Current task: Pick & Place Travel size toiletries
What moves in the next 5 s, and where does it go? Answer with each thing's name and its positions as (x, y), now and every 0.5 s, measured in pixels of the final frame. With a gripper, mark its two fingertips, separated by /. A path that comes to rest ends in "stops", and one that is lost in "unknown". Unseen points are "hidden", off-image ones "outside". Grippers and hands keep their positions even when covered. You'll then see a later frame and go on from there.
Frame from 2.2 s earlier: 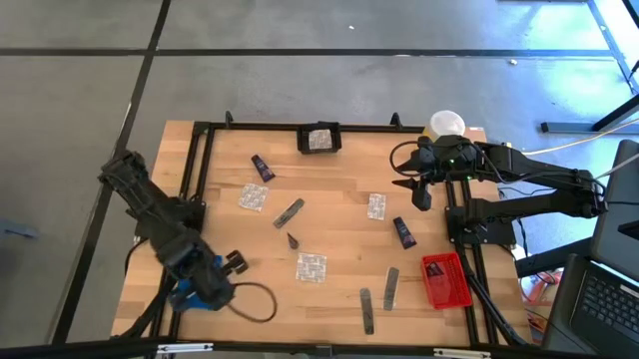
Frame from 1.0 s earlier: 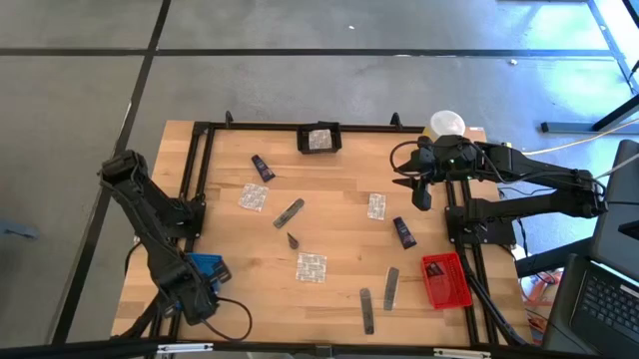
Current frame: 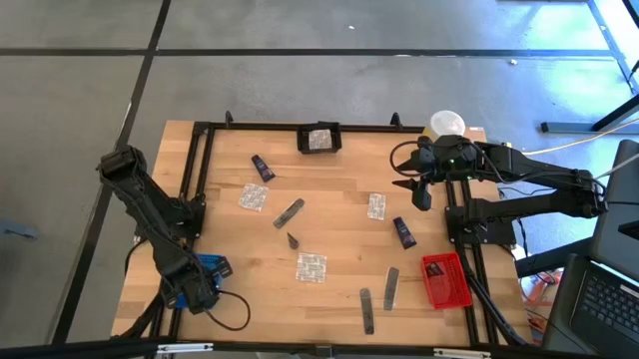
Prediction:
blue plastic basket: (200, 282) (206, 284) (209, 285) stops
robot's left gripper: (206, 289)/(204, 290) (219, 290)/(218, 290) (224, 295)/(223, 296) (224, 291)/(218, 297) (224, 292)/(216, 298) (248, 284)/(243, 292) (279, 261)/(278, 272) (292, 200)/(296, 210) (305, 175)/(308, 184) (288, 158)/(292, 166) (273, 156)/(277, 164)
robot's right gripper: (392, 183)/(394, 170) (392, 182)/(394, 171) (393, 181)/(394, 172) (393, 181)/(394, 172) (392, 182)/(394, 171) (392, 183)/(394, 170) (392, 183)/(394, 171) (392, 182)/(394, 172) (385, 173)/(387, 165) (374, 186)/(377, 180) (388, 199)/(390, 196)

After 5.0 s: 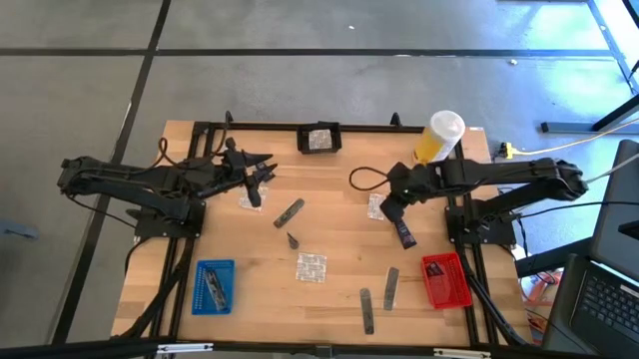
robot's right gripper: (388, 199)/(390, 196) (400, 209)/(402, 207) (396, 218)/(404, 210) (392, 226)/(402, 217) (390, 229)/(401, 221) (388, 224)/(398, 217) (389, 226)/(397, 220) (390, 227)/(396, 221) (385, 226)/(391, 219) (382, 225)/(383, 224) (381, 222)/(388, 214)

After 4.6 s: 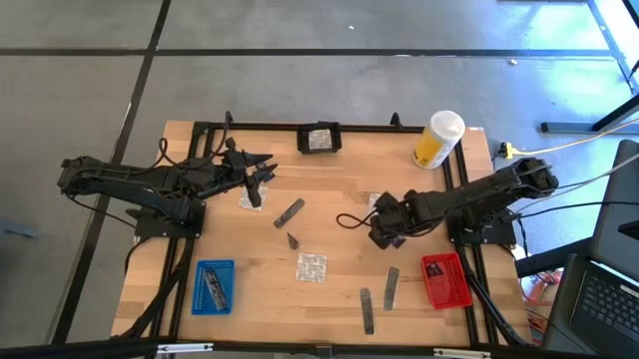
robot's right gripper: (387, 219)/(387, 219) (379, 226)/(388, 216) (379, 230)/(389, 220) stops

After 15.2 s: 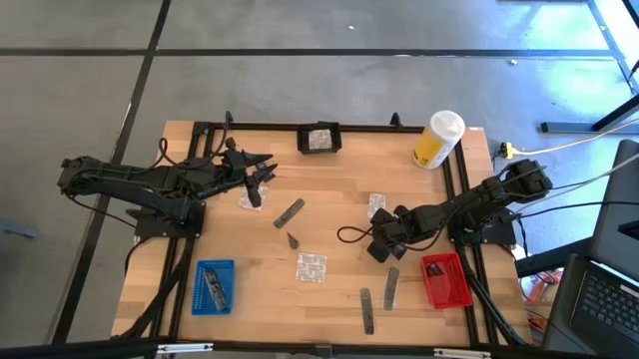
robot's right gripper: (377, 241)/(381, 234) (379, 243)/(384, 236) (379, 244)/(383, 238) (377, 242)/(382, 236) (377, 243)/(382, 237) (378, 245)/(384, 238) (381, 250)/(386, 243) (386, 248)/(391, 241) (393, 257)/(399, 251) (406, 271)/(414, 265) (430, 280)/(438, 276)

